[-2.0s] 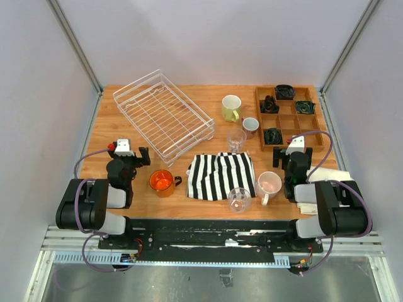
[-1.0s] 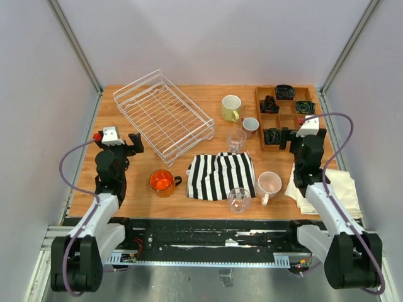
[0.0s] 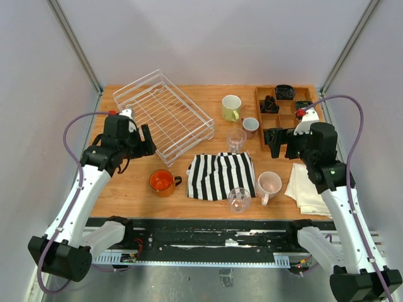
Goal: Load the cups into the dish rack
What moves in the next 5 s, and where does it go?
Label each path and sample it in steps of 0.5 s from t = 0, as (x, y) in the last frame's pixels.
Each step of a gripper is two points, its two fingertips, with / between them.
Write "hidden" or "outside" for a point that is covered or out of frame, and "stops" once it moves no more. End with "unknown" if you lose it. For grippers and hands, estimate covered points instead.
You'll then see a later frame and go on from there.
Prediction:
orange mug: (162, 183) (162, 183) (162, 183) (162, 183) (164, 182) (166, 171) (174, 150) (189, 140) (192, 137) (191, 135) (187, 128)
robot's left gripper: (137, 150)/(155, 147) (141, 175)/(156, 173) (144, 175)/(155, 175) (149, 177)/(157, 177) (155, 181)/(156, 181) (156, 174)/(156, 174) (159, 144)/(159, 144) (178, 131)/(178, 131) (184, 127)/(184, 128) (181, 126)/(181, 126) (174, 122)/(176, 124)
robot's right gripper: (270, 143)/(294, 141) (254, 151)/(275, 146) (253, 150)/(274, 145) (253, 149)/(275, 144) (254, 149)/(276, 144) (246, 149)/(265, 145) (228, 155)/(234, 163) (212, 150)/(211, 162) (200, 144)/(200, 154) (193, 146)/(193, 151) (188, 144)/(187, 147)

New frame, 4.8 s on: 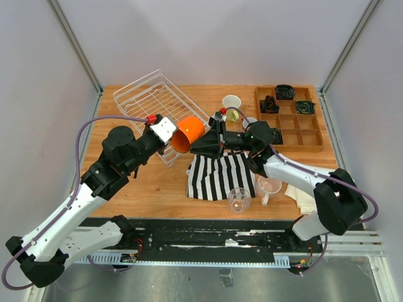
orange mug: (188, 133) (185, 116) (180, 100) (182, 103) (178, 113) (181, 118) (180, 118) (182, 120) stops
robot's left gripper: (177, 125)/(178, 125) (167, 111)/(179, 120) (137, 87)/(164, 90) (140, 99)/(164, 96) (142, 107)/(165, 104) (140, 109)/(164, 105) (140, 111)/(163, 107) (151, 120)/(169, 117) (175, 115)/(192, 113) (184, 121)/(197, 120) (185, 127)/(196, 126)
robot's right gripper: (190, 146)/(189, 149) (185, 134)/(185, 137) (180, 115)/(182, 117) (187, 116)/(189, 116) (185, 127)/(187, 126) (187, 130)/(189, 129) (181, 130)/(190, 126) (187, 128)/(199, 122) (200, 116)/(214, 111) (229, 115)/(245, 111) (240, 115)/(256, 112)

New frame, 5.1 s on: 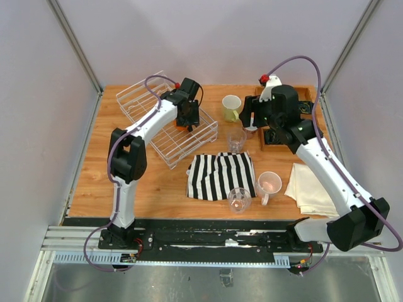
orange mug: (183, 120) (178, 114) (173, 104) (170, 98) (167, 93) (165, 91) stops
yellow-green mug: (231, 108) (231, 108) (231, 108) (231, 108) (231, 108) (231, 108) (231, 108) (231, 108) (231, 108) (233, 106) (238, 91)
robot's left gripper: (186, 126)/(196, 125) (179, 120)/(184, 120) (171, 110)/(173, 110) (165, 102)/(168, 102) (165, 100)/(172, 99) (163, 97)/(174, 95) (156, 94)/(170, 91) (159, 98)/(173, 93) (165, 98)/(179, 93) (173, 104)/(187, 100) (186, 115)/(196, 112)
robot's right gripper: (241, 115)/(257, 112) (241, 116)/(257, 114) (240, 117)/(256, 115) (240, 120)/(256, 117) (238, 117)/(254, 114) (235, 112)/(251, 109) (240, 94)/(255, 95) (237, 102)/(251, 104) (235, 105)/(246, 107) (238, 109)/(240, 109) (245, 104)/(247, 104)

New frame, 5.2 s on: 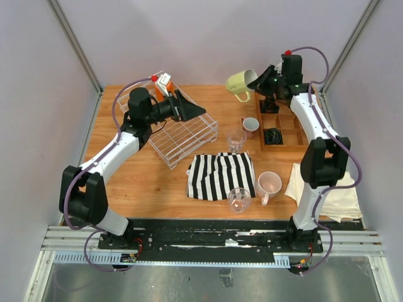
yellow-green mug: (241, 84) (218, 82) (210, 81) (209, 78) (209, 77) (210, 79) (208, 82) (194, 84) (165, 82) (154, 88) (148, 95)
robot's left gripper: (197, 110)/(205, 110) (210, 105)/(217, 108) (213, 98)/(219, 101) (217, 98)/(220, 95) (219, 94)/(218, 91) (219, 96)/(219, 95) (220, 100)/(220, 99) (204, 99)/(205, 99) (169, 93)/(171, 92) (155, 107)/(157, 106) (149, 109)/(152, 108)
robot's right gripper: (248, 86)/(249, 87) (223, 87)/(223, 89) (215, 86)/(215, 87) (213, 84)/(213, 85) (212, 83)/(212, 85) (212, 85)/(212, 86) (210, 89)/(210, 93) (216, 101)/(218, 108) (230, 105)/(234, 112) (238, 107)/(242, 114) (241, 108)/(245, 114)

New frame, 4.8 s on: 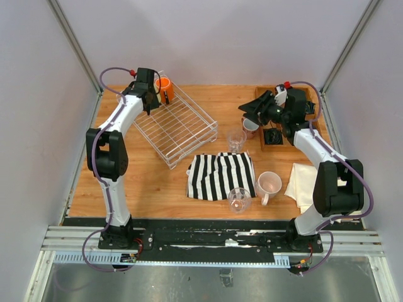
robot's left gripper: (152, 107)/(154, 106) (148, 113)/(150, 112) (147, 112)/(150, 111) (146, 110)/(152, 109) (144, 109)/(153, 107) (144, 105)/(153, 102) (141, 109)/(152, 106) (139, 93)/(152, 89) (150, 103)/(162, 97) (161, 106)/(173, 101) (171, 113)/(182, 108)
robot's right gripper: (240, 107)/(243, 114) (241, 109)/(245, 116) (241, 112)/(245, 119) (241, 111)/(246, 118) (241, 112)/(246, 118) (242, 114)/(247, 120) (244, 118)/(251, 124) (251, 128)/(261, 133) (254, 130)/(264, 136) (253, 132)/(261, 137) (242, 137)/(249, 141)

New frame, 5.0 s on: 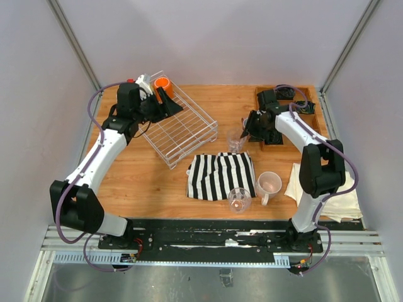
clear glass tumbler: (236, 141) (232, 137) (222, 119) (213, 104) (207, 106) (202, 109) (197, 103) (178, 83) (170, 91) (157, 102) (145, 110)
robot's left gripper: (171, 113)/(182, 108) (174, 115)/(185, 109) (184, 121)/(192, 113) (192, 121)/(193, 108) (197, 115)/(196, 101) (198, 114)/(197, 102) (192, 111)/(191, 99) (168, 85)/(176, 75) (165, 92)/(179, 87) (148, 103)/(163, 100) (134, 113)/(149, 109)
robot's right gripper: (242, 137)/(248, 141) (241, 140)/(242, 140) (234, 125)/(234, 125) (222, 112)/(222, 113) (214, 115)/(214, 115) (209, 118)/(209, 118) (208, 115)/(210, 123) (223, 123)/(229, 131) (227, 124)/(234, 131) stops

